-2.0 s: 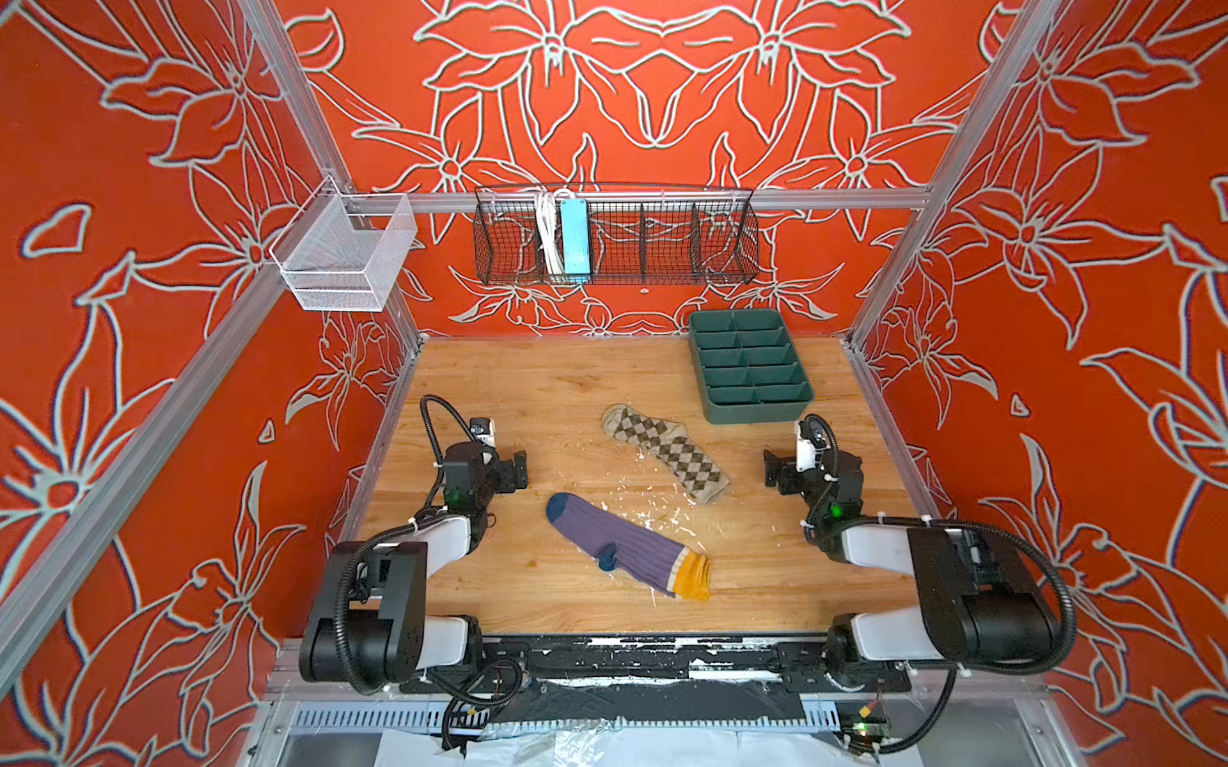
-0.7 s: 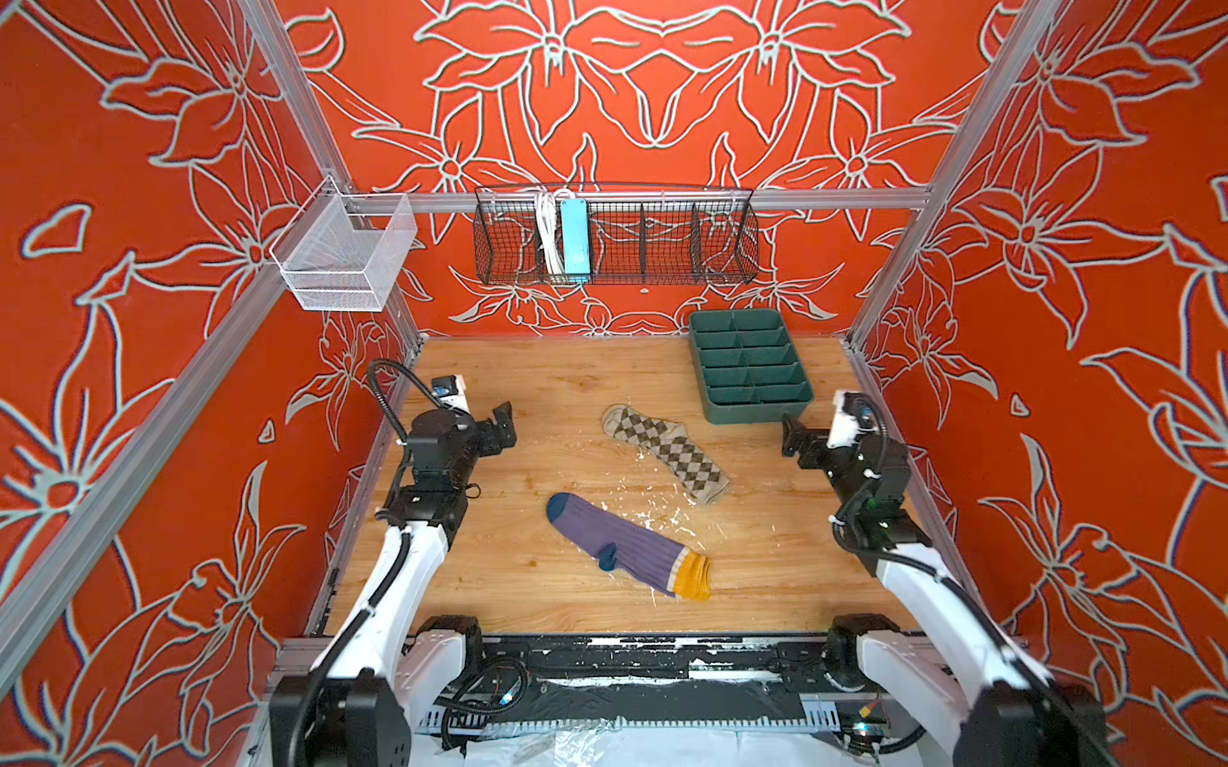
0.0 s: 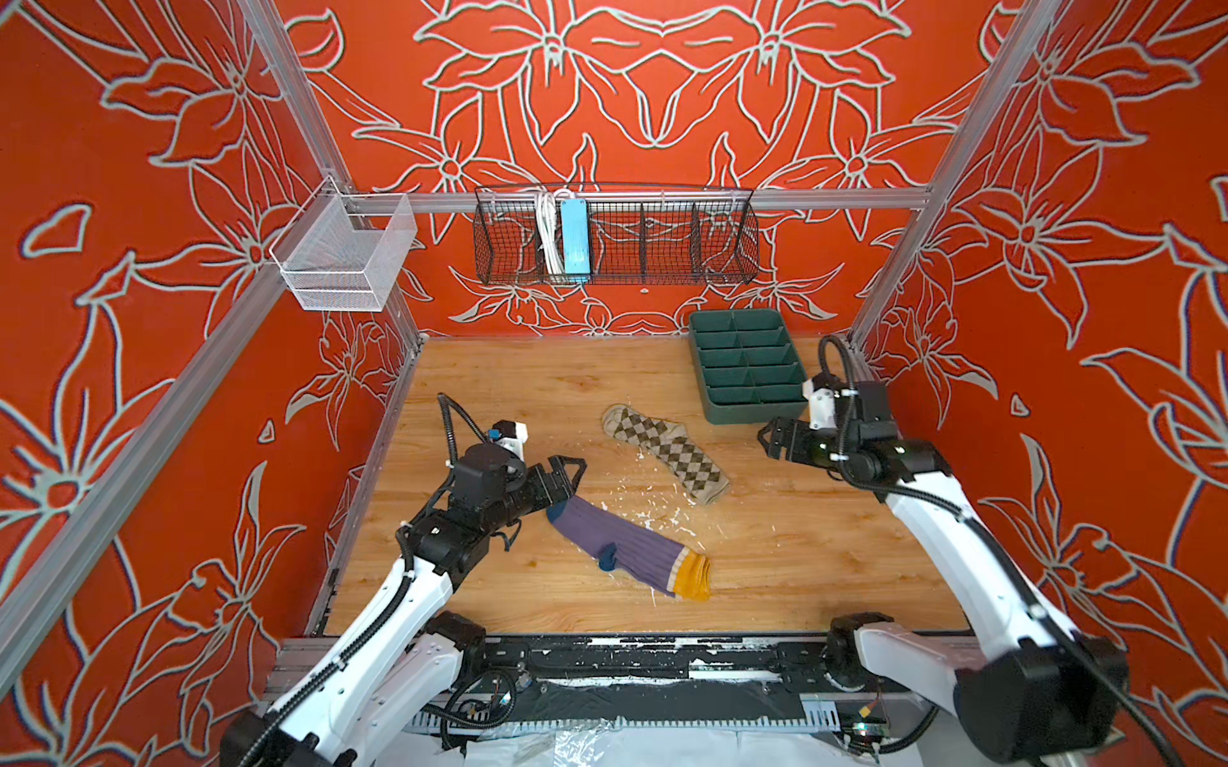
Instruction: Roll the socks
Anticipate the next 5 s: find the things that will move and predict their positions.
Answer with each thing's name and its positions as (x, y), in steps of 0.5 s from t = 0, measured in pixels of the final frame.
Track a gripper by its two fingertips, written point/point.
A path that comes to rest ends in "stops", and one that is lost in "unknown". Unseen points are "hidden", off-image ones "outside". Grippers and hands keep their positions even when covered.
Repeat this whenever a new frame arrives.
left gripper: (570, 495)/(583, 460) (587, 484)/(598, 458) (589, 471)/(597, 445) (589, 493)/(608, 458) (624, 555)/(637, 533) (611, 550)/(628, 509) (591, 548)/(610, 498) (605, 557)/(625, 511) (613, 558)/(633, 523) (607, 576)/(626, 547) (609, 577)/(626, 550)
right gripper: (767, 454)/(760, 430) (716, 470)/(712, 449) (700, 487)/(695, 466) (682, 501)/(674, 476) (738, 464)/(728, 443) (663, 432)/(652, 412) (625, 445)/(613, 426) (634, 434)/(623, 415) (682, 423)/(661, 398) (728, 526)/(703, 510) (707, 537)/(688, 522)

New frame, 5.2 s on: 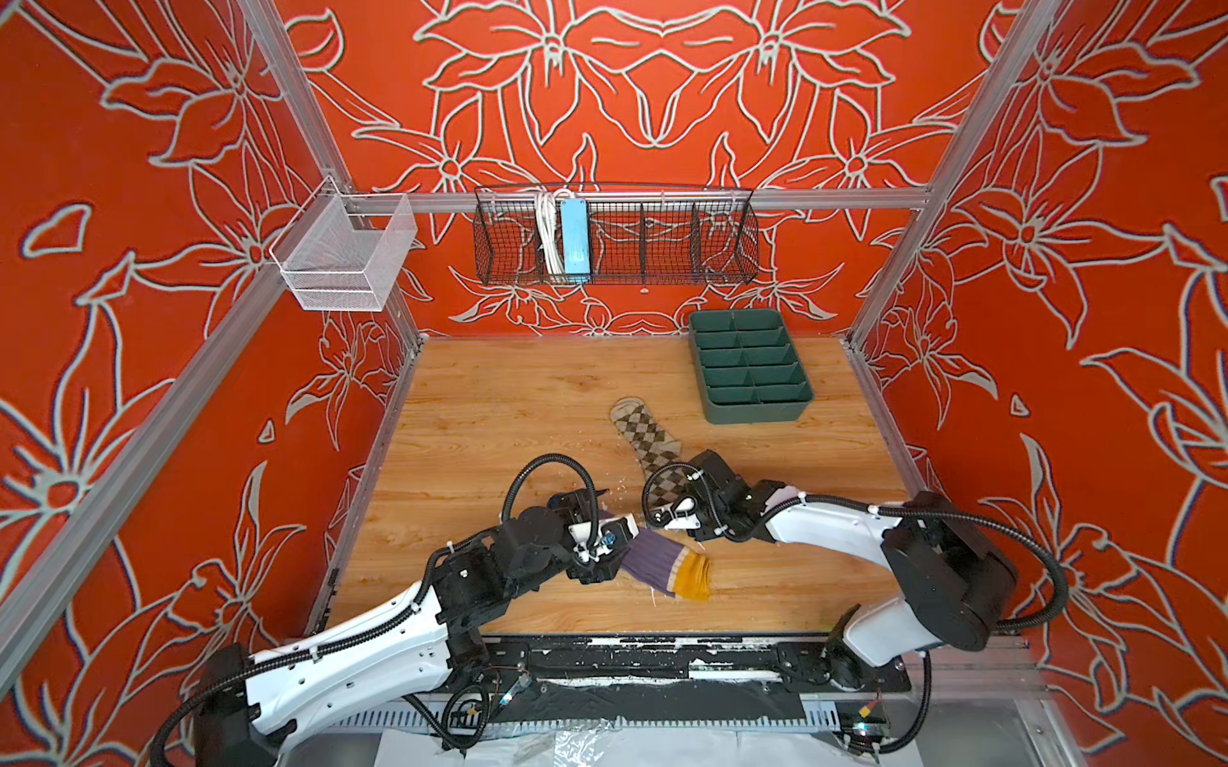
left gripper: (610, 577)/(626, 550) (609, 578)/(624, 554) (611, 580)/(624, 563) (629, 576)/(640, 559) (639, 565)/(650, 547) (647, 550)/(660, 531) (644, 534)/(663, 522) (642, 524)/(661, 515) (644, 517)/(658, 509) (624, 502)/(640, 490) (601, 487)/(620, 470)
right gripper: (698, 539)/(681, 523) (690, 532)/(674, 519) (687, 525)/(670, 522) (687, 519)/(670, 517) (690, 516)/(672, 516) (701, 511)/(685, 507) (750, 494)/(723, 470) (731, 510)/(707, 482) (670, 544)/(659, 524) (677, 541)/(664, 526) (695, 533)/(677, 522)

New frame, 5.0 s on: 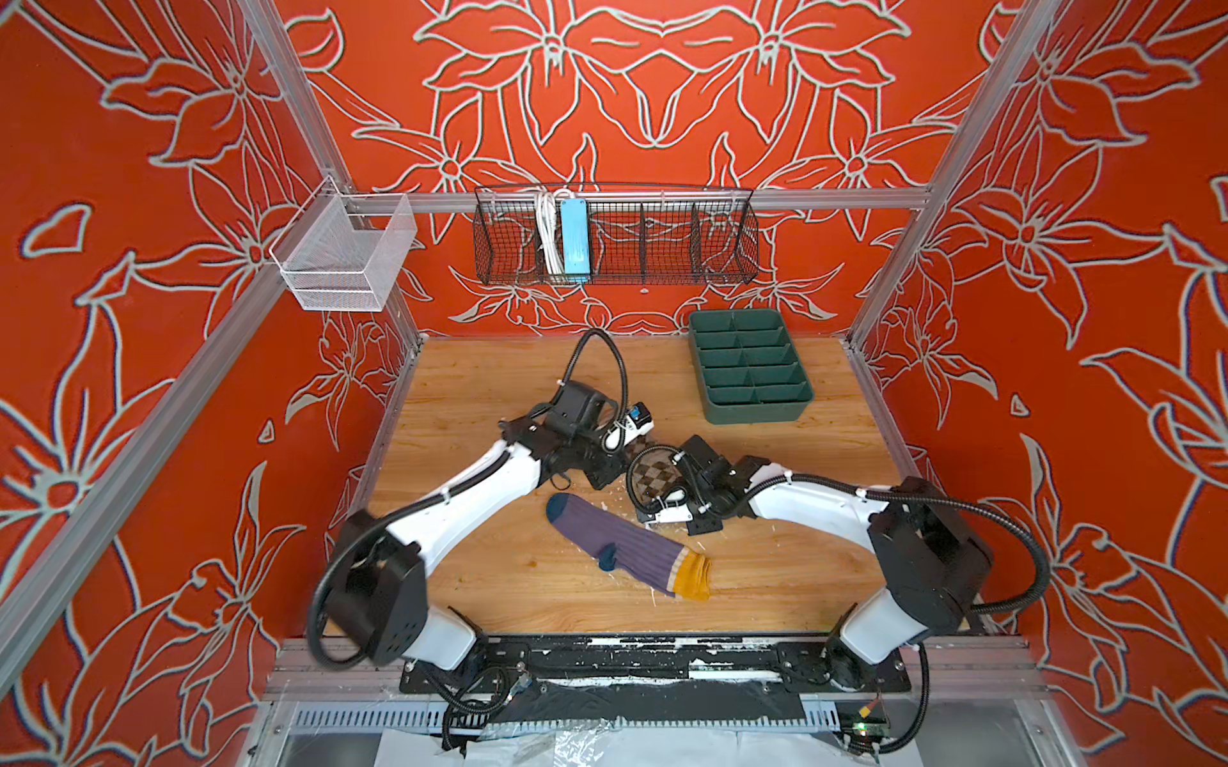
left gripper: (601, 487)/(620, 470) (555, 525)/(572, 504) (631, 598)/(643, 579) (660, 561)/(672, 543) (670, 554)/(682, 535) (667, 544)/(681, 528) (653, 529)/(672, 520) (649, 519)/(665, 510) (646, 515)/(659, 507) (636, 509)/(651, 502) (613, 500)/(630, 487)
right gripper: (695, 533)/(677, 522) (698, 522)/(679, 518) (698, 517)/(679, 513) (700, 511)/(683, 505) (701, 508)/(684, 502) (708, 502)/(690, 495) (746, 481)/(724, 466) (766, 513)/(743, 465) (706, 545)/(690, 513) (674, 548)/(660, 530) (676, 539)/(661, 526)

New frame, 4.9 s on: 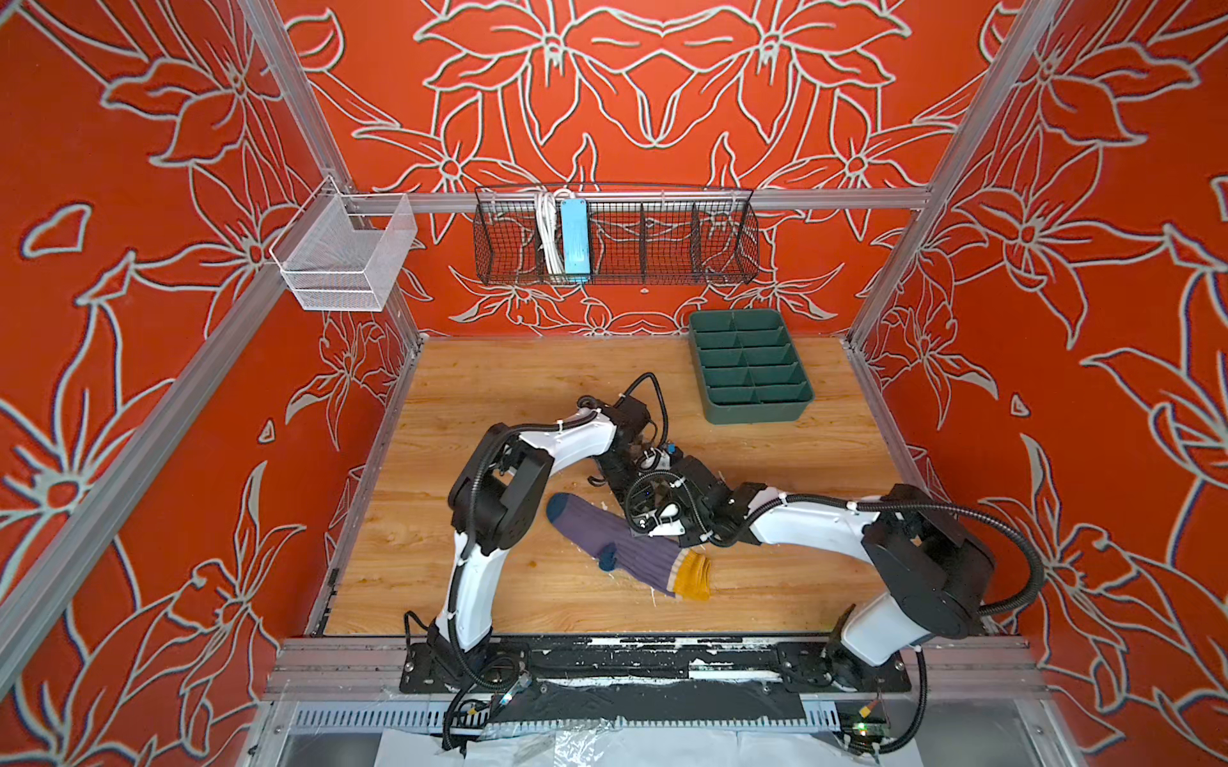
left gripper: (627, 504)/(643, 497) (574, 487)/(597, 462) (597, 556)/(608, 535) (635, 561)/(647, 543) (653, 551)/(665, 535) (645, 547)/(661, 533) (629, 536)/(649, 527) (620, 514)/(644, 508) (621, 506)/(641, 500) (622, 499)/(637, 491) (614, 493)/(630, 485)
right gripper: (670, 543)/(656, 527) (695, 529)/(675, 523) (685, 525)/(668, 523) (687, 521)/(669, 517) (691, 511)/(674, 509) (698, 505)/(680, 500) (730, 497)/(707, 484) (765, 497)/(730, 461) (703, 519)/(680, 492) (641, 541)/(629, 523) (646, 537)/(633, 521)

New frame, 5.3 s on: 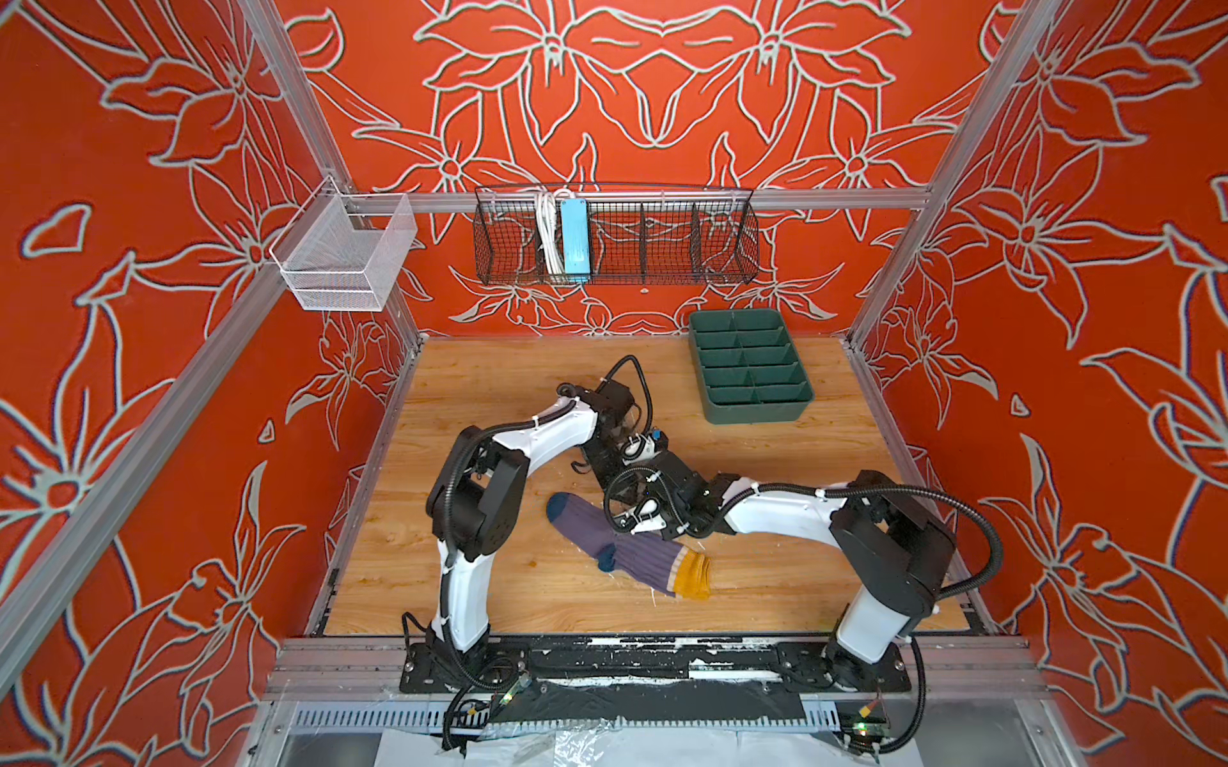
brown argyle sock: (633, 451) (634, 453) (637, 454) (643, 454) (647, 459) (649, 462) (649, 462) (651, 462) stops
left gripper: (610, 489)/(626, 481) (613, 464)/(631, 456) (620, 444)/(639, 434) (630, 439)/(649, 425) (593, 439)/(624, 413) (593, 489)/(621, 462) (628, 572)/(642, 555) (642, 558)/(657, 542) (656, 543)/(672, 529) (658, 526)/(681, 520) (663, 514)/(685, 508)
right gripper: (649, 535)/(635, 520) (660, 535)/(645, 521) (672, 535)/(654, 522) (680, 532)/(663, 523) (685, 528)/(666, 523) (688, 523)/(669, 521) (691, 518)/(673, 516) (699, 512)/(682, 507) (708, 506)/(691, 499) (752, 484)/(735, 465) (771, 482)/(760, 440)

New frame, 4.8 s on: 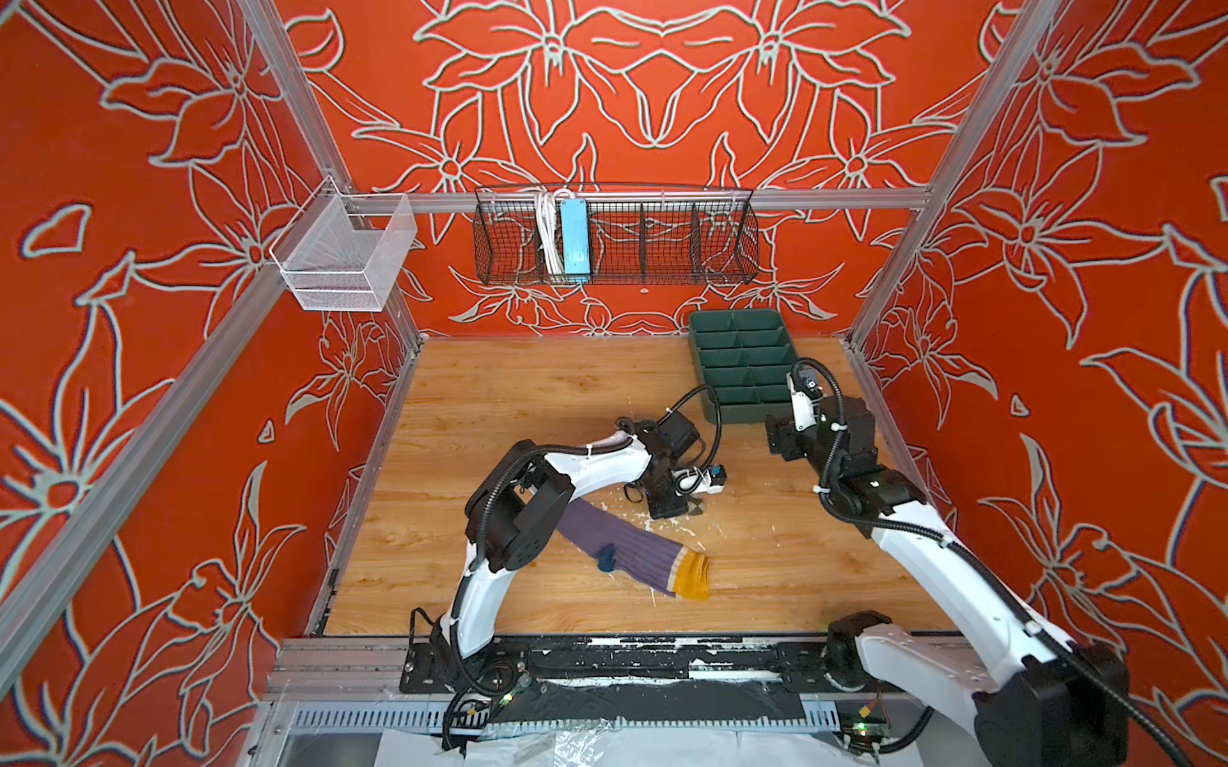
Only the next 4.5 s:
left gripper: (660, 516)/(685, 510) (668, 510)/(685, 502) (666, 510)/(682, 501) (661, 507)/(677, 497) (651, 503)/(666, 493) (641, 512)/(657, 501) (632, 525)/(649, 512) (623, 539)/(642, 524) (645, 547)/(661, 532) (650, 540)/(667, 526)
right gripper: (779, 454)/(769, 426) (754, 537)/(741, 470) (717, 550)/(703, 524) (693, 545)/(680, 526) (687, 535)/(673, 518) (691, 527)/(675, 513) (694, 517)/(678, 508) (698, 508)/(681, 503) stops

